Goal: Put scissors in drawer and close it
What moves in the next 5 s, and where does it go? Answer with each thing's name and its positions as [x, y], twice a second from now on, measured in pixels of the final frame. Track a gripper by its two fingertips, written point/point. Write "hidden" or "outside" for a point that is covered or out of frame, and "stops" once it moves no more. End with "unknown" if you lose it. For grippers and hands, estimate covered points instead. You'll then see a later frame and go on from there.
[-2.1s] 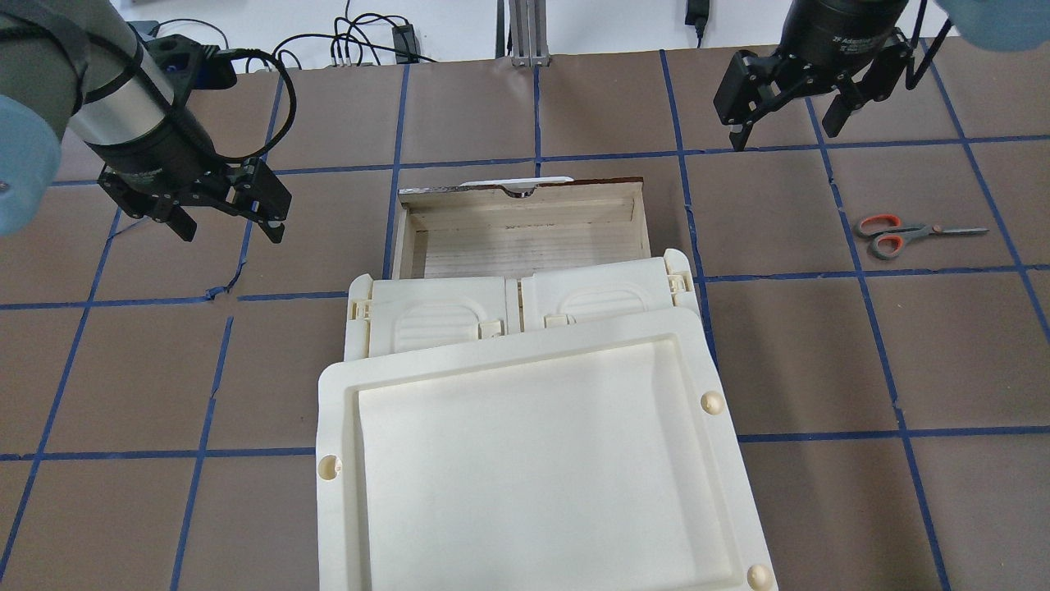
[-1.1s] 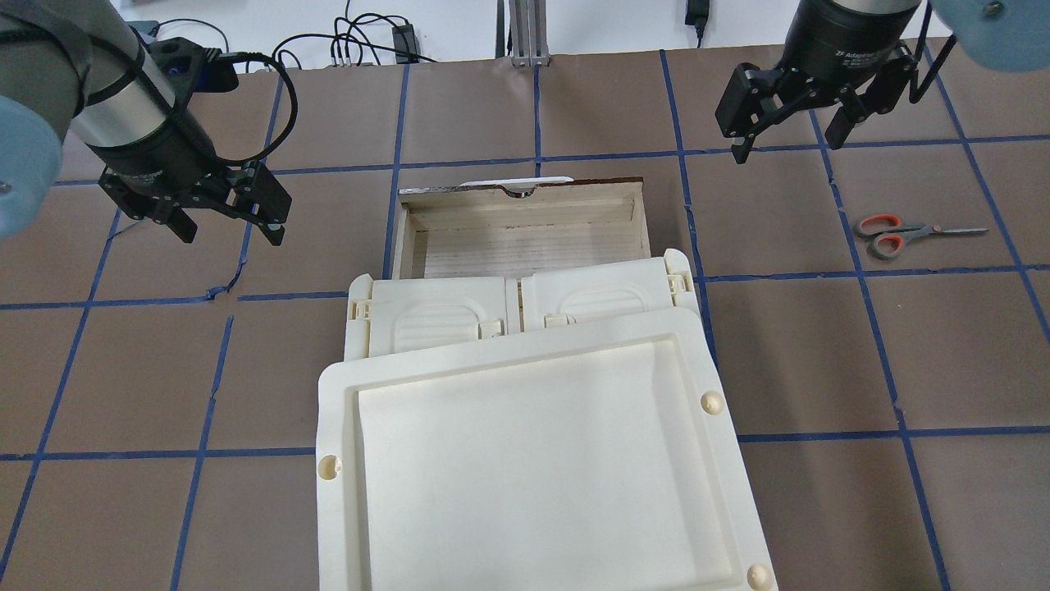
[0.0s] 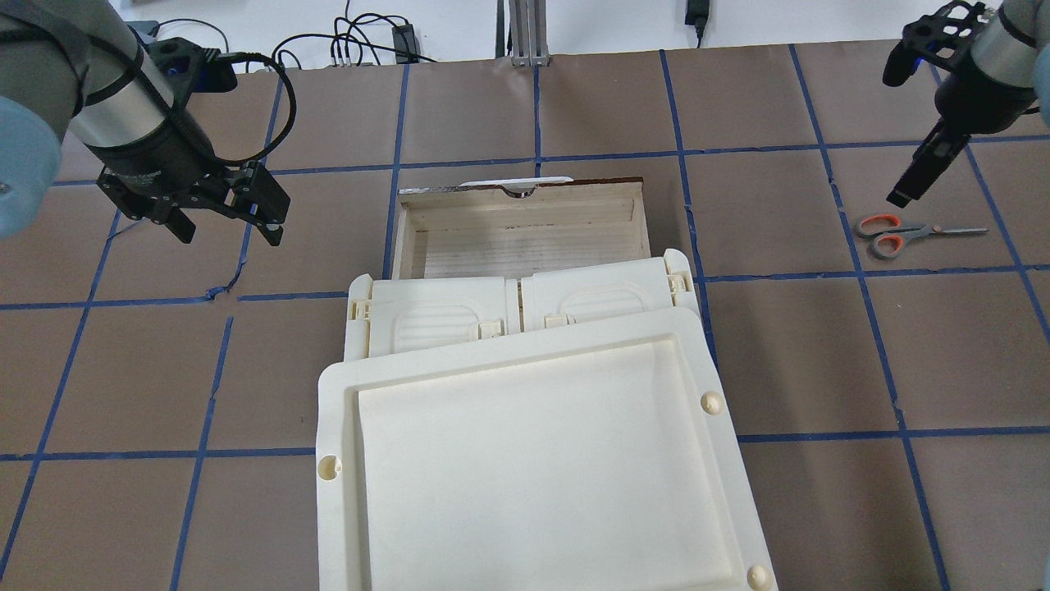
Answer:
orange-handled scissors: [912, 233] [912, 233] [912, 233] [912, 233] [912, 233] [912, 233] [915, 232] [920, 229] [906, 179] [828, 152] [660, 163]
robot's left gripper: [195, 236]/[275, 237] [195, 236]/[275, 238] [195, 237]/[276, 239] [196, 238]/[276, 240] [196, 238]/[276, 239] [187, 250]/[270, 249] [190, 246]/[272, 247] [180, 235]/[264, 228] [175, 232]/[260, 220] [177, 231]/[261, 219] [175, 220]/[258, 209]
robot's right gripper: [894, 200]/[928, 156] [950, 210]/[960, 159] [951, 226]/[939, 174] [940, 240]/[918, 191] [942, 253]/[919, 206] [937, 256]/[916, 213] [930, 250]/[917, 224] [930, 236]/[923, 221] [923, 186]/[918, 169] [840, 158]/[836, 139] [664, 163]/[663, 141]

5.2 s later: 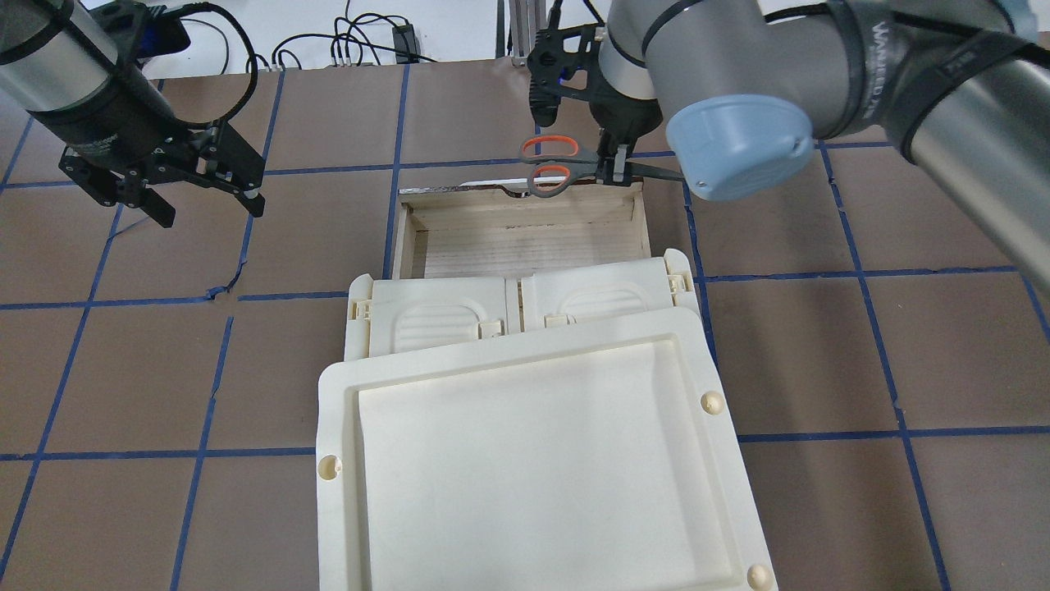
orange-handled scissors: [589, 167] [548, 201] [510, 232] [505, 246] [505, 252] [507, 255] stops
robot's left gripper: [175, 219]/[257, 209] [183, 226]/[263, 218] [187, 232]/[266, 225] [187, 236]/[266, 229] [178, 202]/[257, 197] [248, 172]/[313, 162] [265, 184]/[326, 174] [257, 182]/[321, 171] [256, 188]/[320, 176] [264, 208]/[327, 196] [279, 200]/[339, 186]
robot's right gripper: [600, 181]/[601, 160] [529, 229]/[530, 209] [525, 243]/[526, 224] [520, 256]/[521, 237] [519, 264]/[519, 246] [519, 268]/[520, 249] [520, 272]/[520, 248] [521, 235]/[528, 185] [605, 178]/[634, 128] [692, 158]/[761, 115] [734, 162]/[825, 146]

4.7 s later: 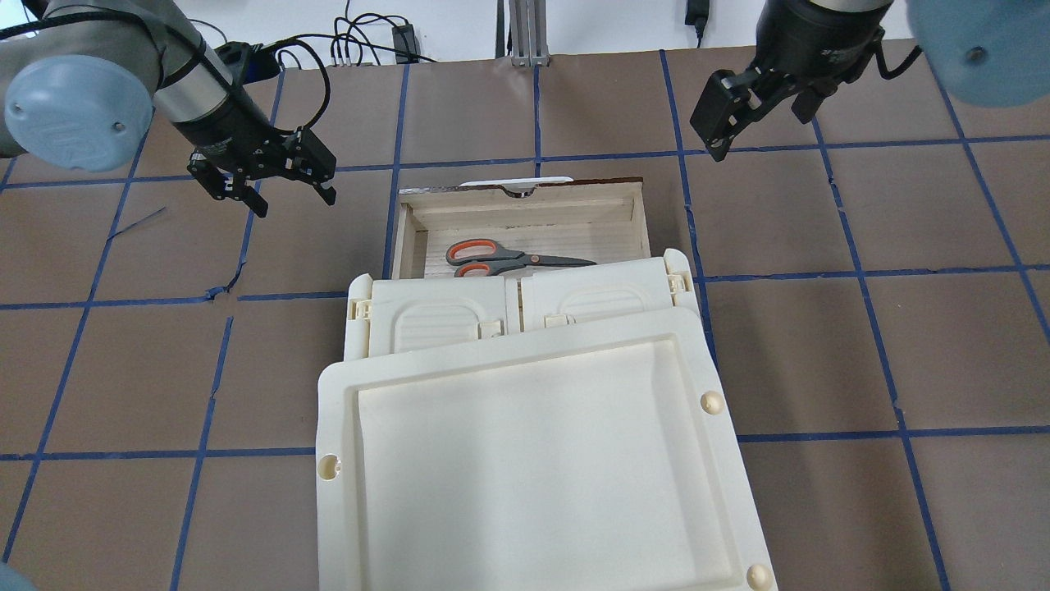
wooden drawer with white handle: [522, 236] [522, 236] [522, 236] [522, 236] [522, 236] [522, 236] [522, 236] [518, 242] [515, 256] [515, 275] [516, 295]
robot's left gripper: [267, 210]/[329, 198] [292, 194]/[349, 178] [306, 176]/[360, 159] [333, 170]/[382, 150] [346, 176]/[393, 156] [360, 195]/[407, 176] [366, 209]/[414, 189] [368, 224]/[417, 201] [364, 241]/[415, 216] [361, 262]/[413, 236] [359, 281]/[413, 254]
robot's right gripper: [715, 155]/[794, 121] [739, 166]/[831, 154] [769, 149]/[862, 142] [773, 156]/[865, 149] [769, 157]/[862, 150] [766, 157]/[859, 150] stops

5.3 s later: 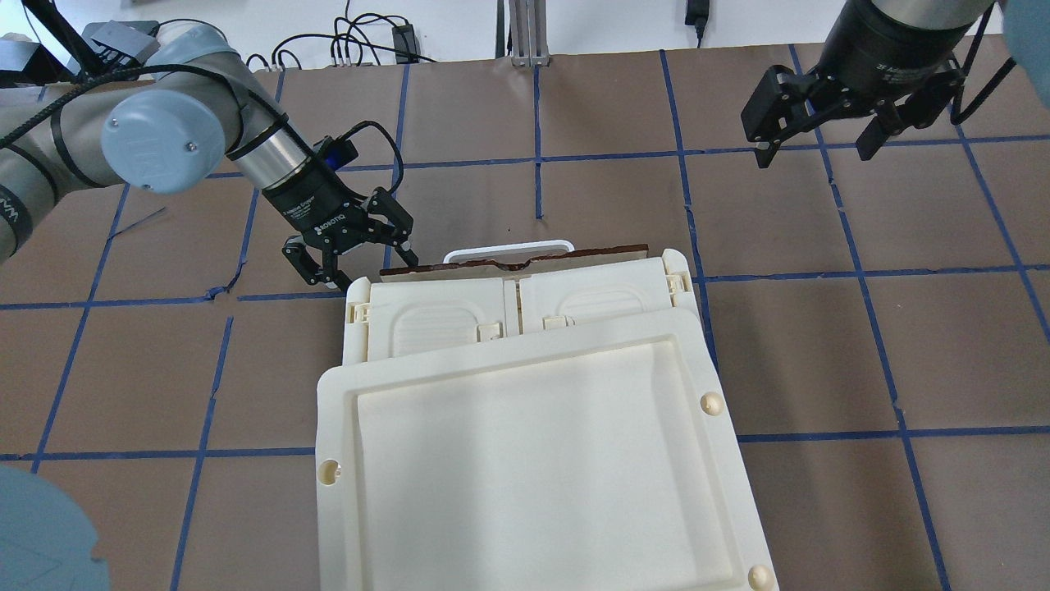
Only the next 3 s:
robot's left gripper: [358, 295]/[413, 266] [353, 315]/[410, 286] [349, 333]/[408, 303] [349, 334]/[408, 304] [331, 256]/[389, 234] [253, 187]/[323, 174] [203, 212]/[284, 207]
robot's right gripper: [763, 160]/[856, 154] [761, 160]/[853, 153] [760, 161]/[853, 154] [760, 161]/[853, 155] [748, 175]/[839, 167] [737, 180]/[827, 171] [735, 175]/[825, 165]

